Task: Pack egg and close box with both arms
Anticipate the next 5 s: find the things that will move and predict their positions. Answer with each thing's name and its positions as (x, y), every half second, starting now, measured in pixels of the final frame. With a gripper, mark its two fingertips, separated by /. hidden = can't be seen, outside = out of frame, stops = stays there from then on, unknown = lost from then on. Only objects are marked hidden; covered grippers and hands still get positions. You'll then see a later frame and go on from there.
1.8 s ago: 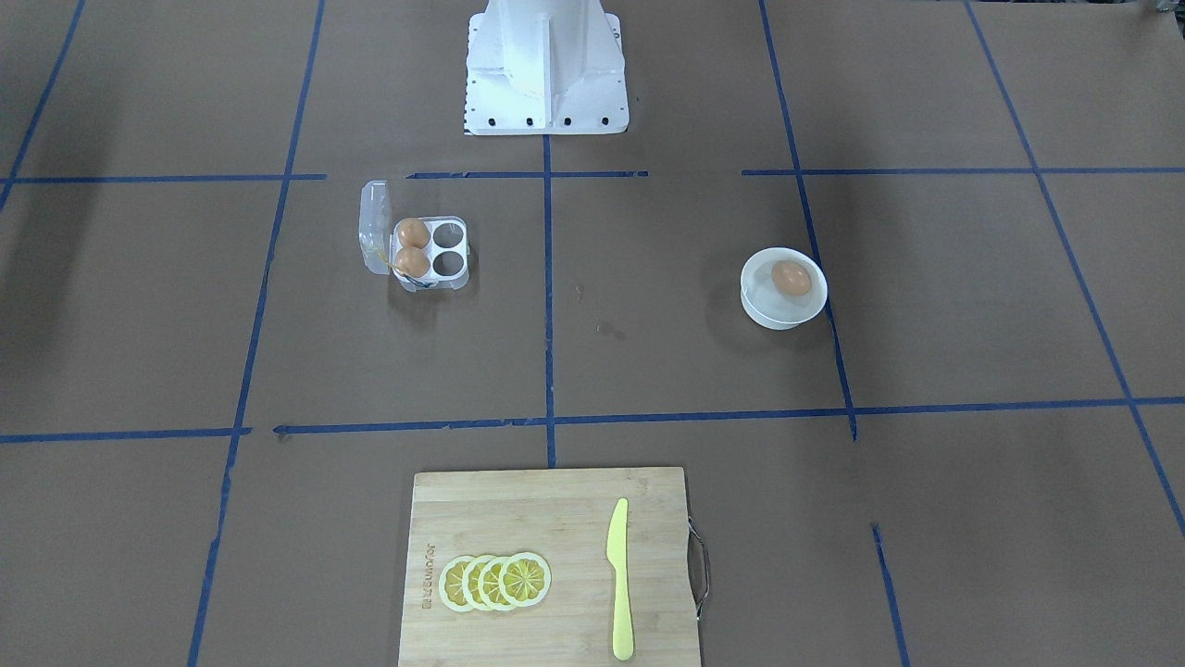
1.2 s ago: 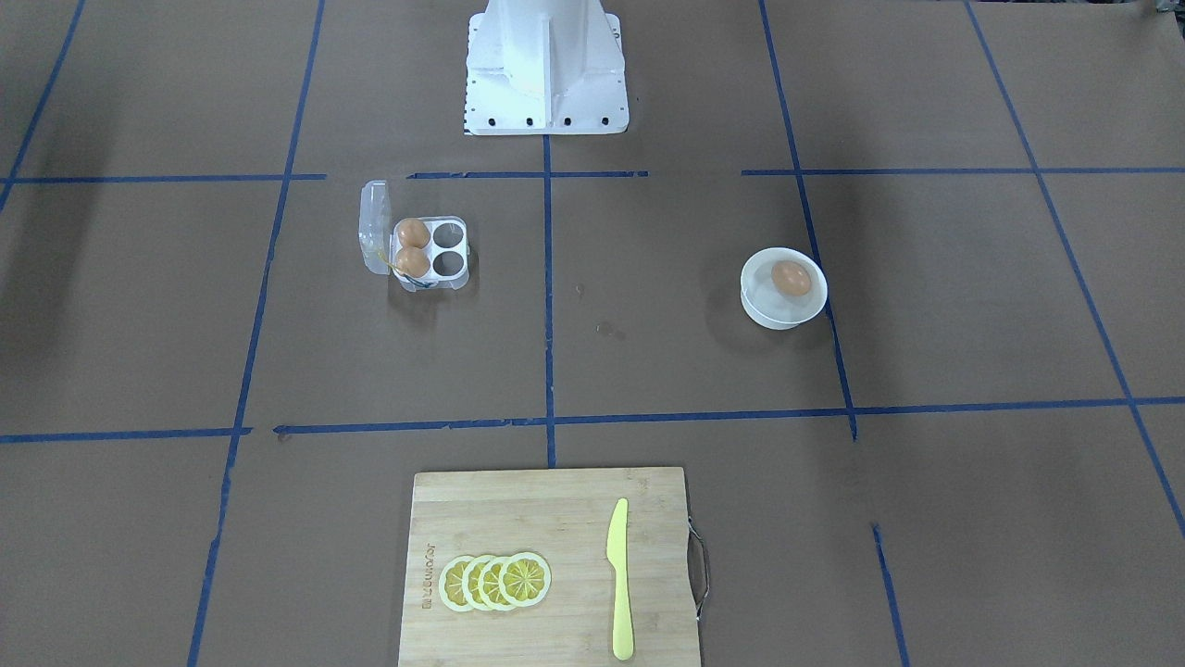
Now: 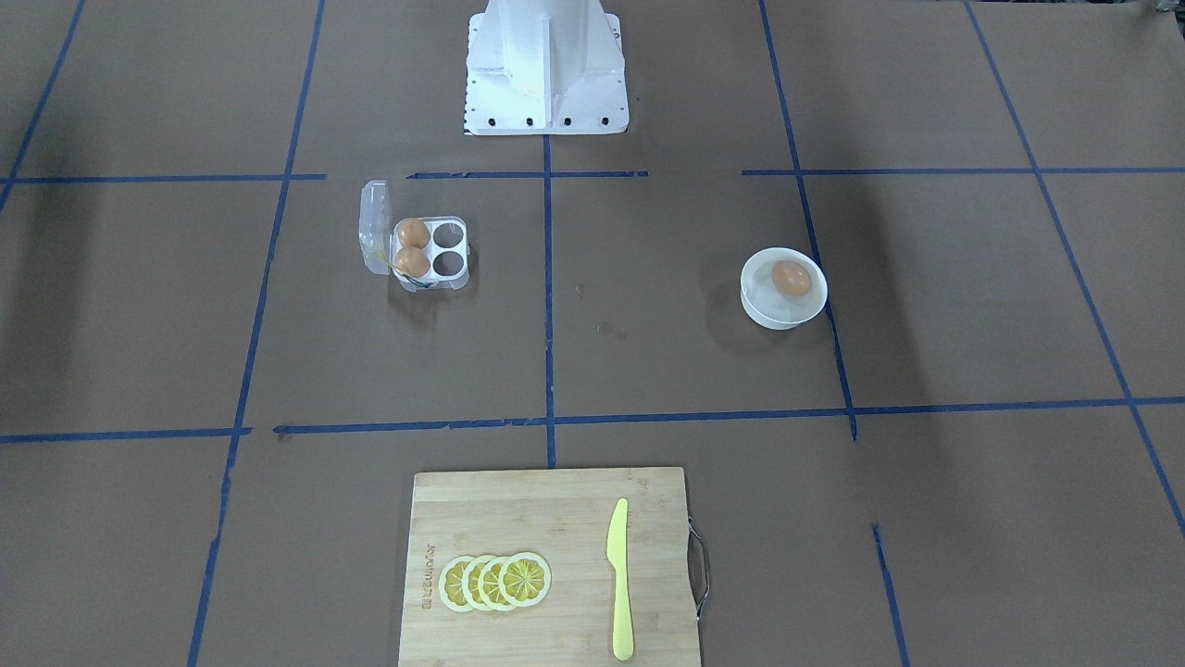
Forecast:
robot's left gripper: outside outside/(1123, 297) (1012, 315)/(946, 292) (892, 290)/(835, 281) (819, 279)/(774, 281) (812, 277)/(767, 283) (811, 280)/(766, 286) (805, 277)/(761, 282) (799, 273)/(755, 279) (789, 273)/(747, 277) (784, 275)/(748, 278)

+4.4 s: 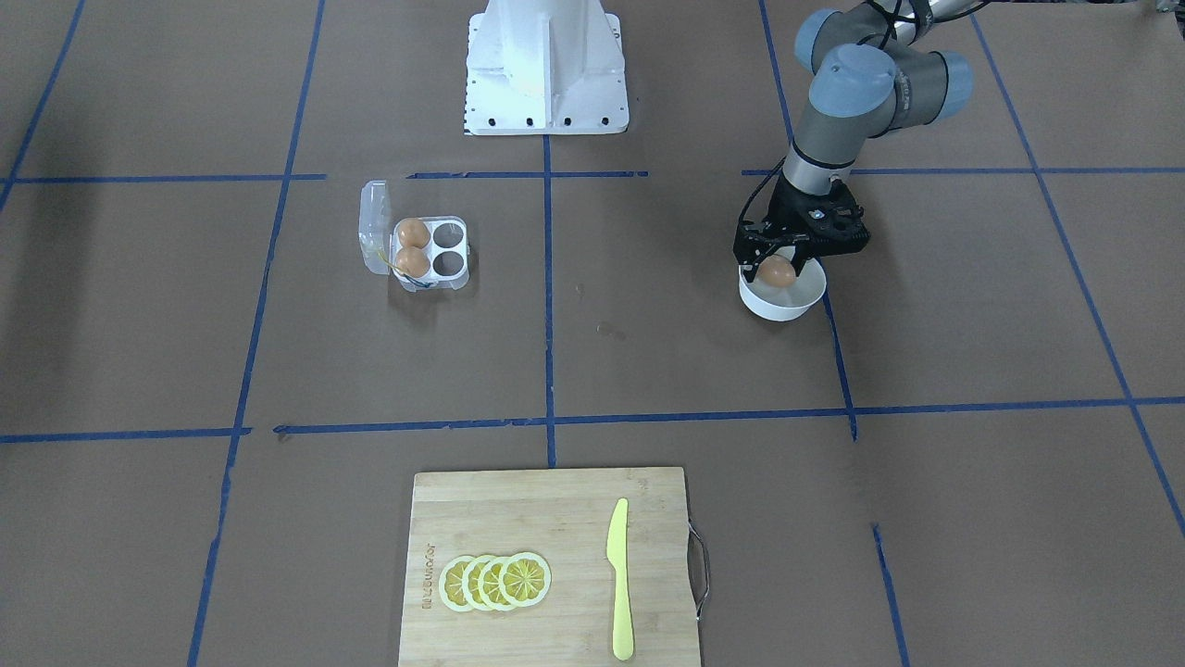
brown egg: (776, 272) (779, 276) (782, 280) (785, 283) (715, 277) (645, 271) (583, 251) (527, 217) (486, 207) (454, 212) (440, 214)
robot's left gripper: (791, 272)/(749, 277) (786, 274)/(747, 278) (780, 276)/(752, 278) (794, 283)/(763, 282) (762, 296)/(729, 290) (665, 295)/(632, 275) (585, 257)/(561, 228) (510, 223)/(493, 194) (469, 222)/(457, 195) (445, 234)/(434, 208) (437, 235)/(427, 210)

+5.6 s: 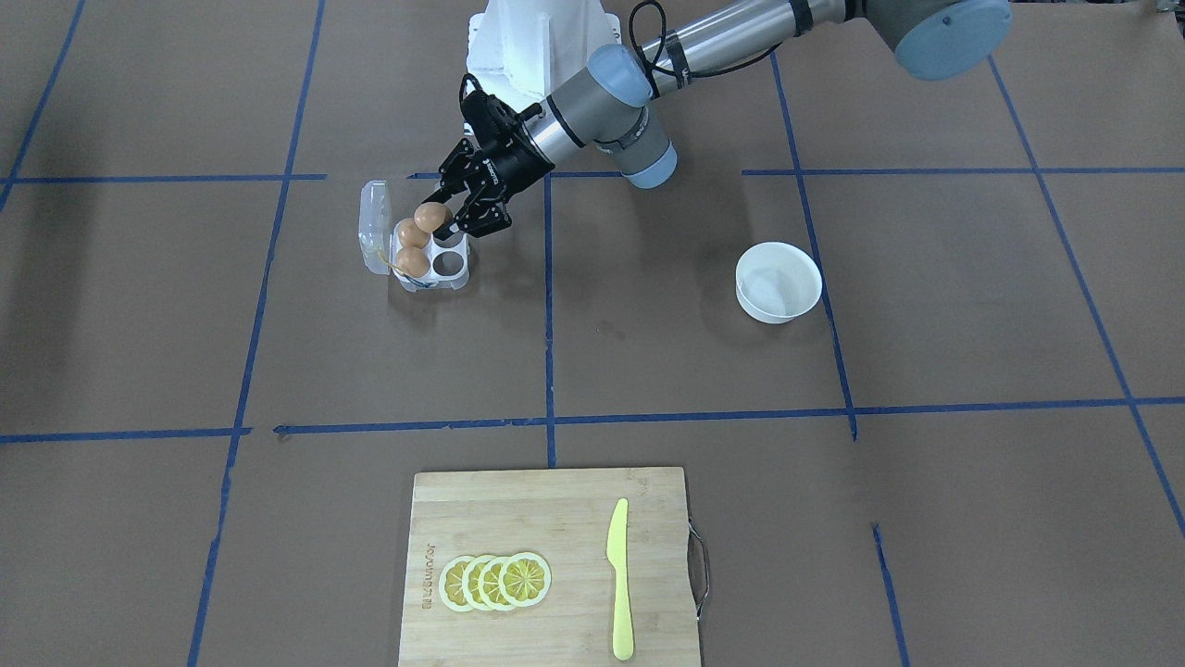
robot's left gripper: (436, 235)/(426, 207) (437, 235)/(424, 200) (440, 227)/(414, 173) (455, 229)/(414, 171) (554, 283)/(494, 241) (792, 354)/(715, 326) (1018, 384)/(932, 370) (1127, 373)/(1047, 363) outside outside outside

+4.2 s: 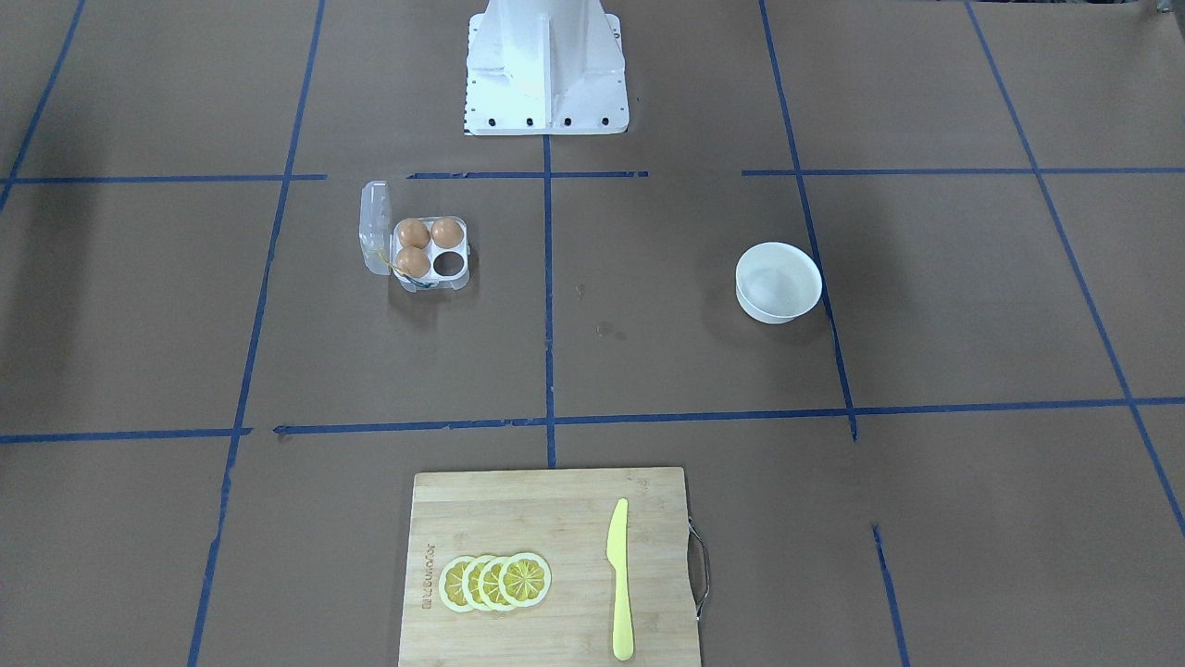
robot's right gripper: outside outside (34, 242)/outside (204, 238)/(135, 255) (337, 230)/(274, 244) (404, 223)/(344, 237) (413, 223)/(352, 238) (375, 246)/(310, 256) (265, 265)/(194, 278) (46, 277)/outside outside

